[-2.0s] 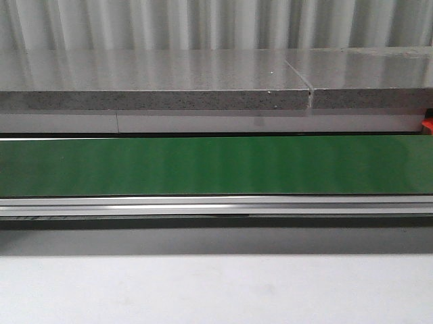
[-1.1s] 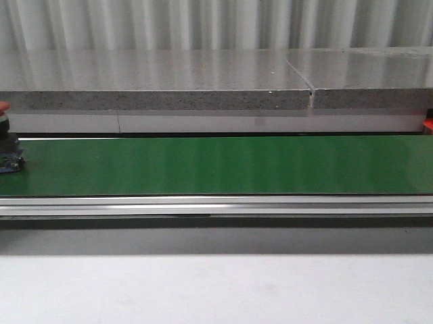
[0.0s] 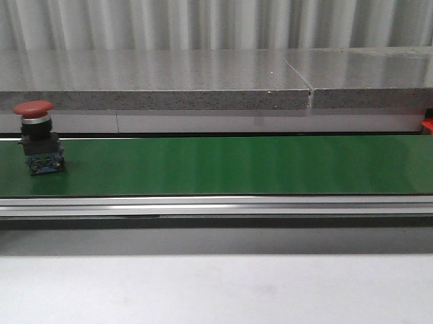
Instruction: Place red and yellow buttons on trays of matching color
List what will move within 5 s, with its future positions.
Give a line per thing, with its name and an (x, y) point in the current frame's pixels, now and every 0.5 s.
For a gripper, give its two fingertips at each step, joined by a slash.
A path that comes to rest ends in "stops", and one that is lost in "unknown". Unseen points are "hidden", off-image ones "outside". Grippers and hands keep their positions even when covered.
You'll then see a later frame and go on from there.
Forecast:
red push button: (39, 138) (61, 137) (82, 137) (101, 137) (122, 136) (142, 136) (160, 136) (181, 136) (203, 136) (211, 118) (305, 84)
yellow push button: hidden hidden hidden hidden hidden (2, 144) (8, 142) (22, 141) (43, 140) (63, 140) (85, 140)
robot's right gripper: outside outside outside outside outside outside (358, 25)/(399, 27) (237, 78)/(278, 78) (206, 125)/(242, 120) (208, 110)/(230, 108) (290, 64)/(316, 67)

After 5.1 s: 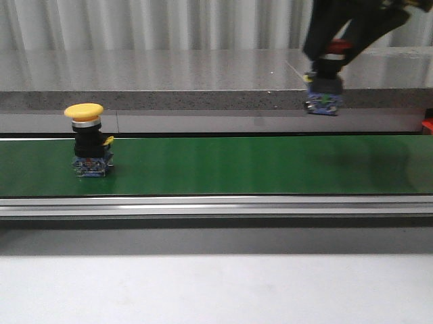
yellow push button: (89, 140) (108, 140) (128, 140) (148, 140) (166, 139) (186, 139) (208, 139) (232, 138) (252, 138) (270, 132) (288, 125)
robot's right gripper: (326, 55)/(352, 59) outside outside outside outside outside outside outside (349, 63)/(392, 69) (288, 127)/(320, 122) (291, 129)/(309, 122)

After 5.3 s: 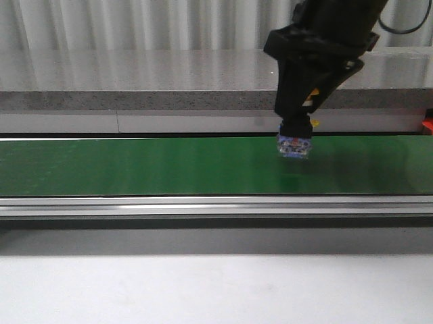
robot's right gripper: (295, 116)/(315, 110) (401, 40)/(429, 39) outside outside stops

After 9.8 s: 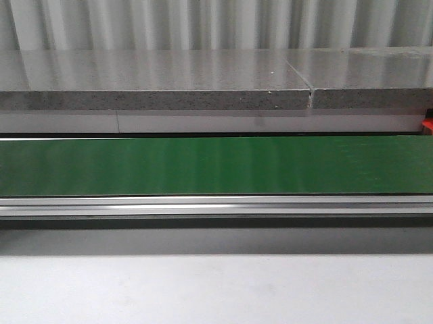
red push button: hidden hidden hidden hidden (2, 140) (10, 140) (29, 140) (51, 139) (72, 139) (90, 139) (109, 139)

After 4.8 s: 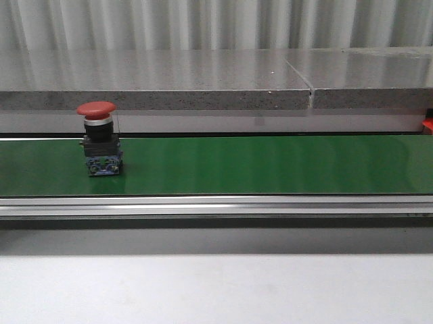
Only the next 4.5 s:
red push button: (101, 139) (122, 139) (143, 138) (167, 138) (188, 138) (207, 138) (226, 138) (248, 138) (268, 137) (280, 135)
yellow push button: hidden hidden hidden hidden (2, 145) (9, 141) (19, 139) (39, 138) (58, 138) (79, 138)
robot's right gripper: outside outside outside outside outside outside outside (329, 42)/(381, 43) (285, 102)/(331, 99) (281, 125)/(306, 123)

